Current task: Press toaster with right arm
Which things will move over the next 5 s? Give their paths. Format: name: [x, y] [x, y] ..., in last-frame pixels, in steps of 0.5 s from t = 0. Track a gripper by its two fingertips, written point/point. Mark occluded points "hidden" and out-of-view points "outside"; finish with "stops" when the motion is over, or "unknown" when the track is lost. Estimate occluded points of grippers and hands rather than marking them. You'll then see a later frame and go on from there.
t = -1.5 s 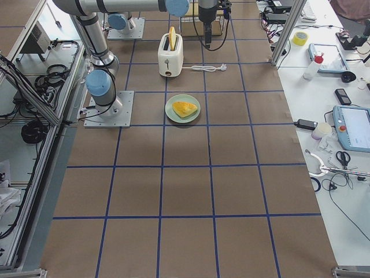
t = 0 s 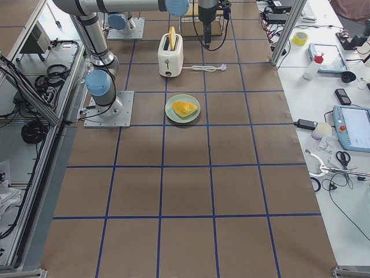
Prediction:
black robot gripper: [208, 49]/[208, 47] [197, 50]/[197, 48] [187, 51]/[187, 50] [180, 53]/[179, 51] [175, 54]/[175, 52] [172, 58]/[172, 56] [171, 60]/[170, 59] [171, 61]/[170, 60] [170, 63]/[169, 62] stops

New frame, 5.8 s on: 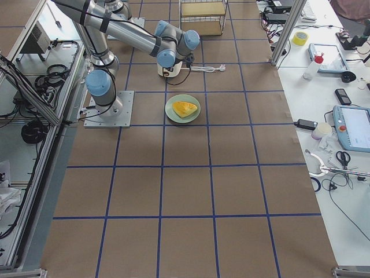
black robot gripper: [167, 67]/[166, 65] [167, 67]/[167, 66] [167, 68]/[167, 67] [170, 67]/[169, 66] [179, 61]/[178, 60] [191, 56]/[191, 54] [206, 51]/[205, 50] [213, 48]/[213, 46] [211, 46]/[211, 44] stops

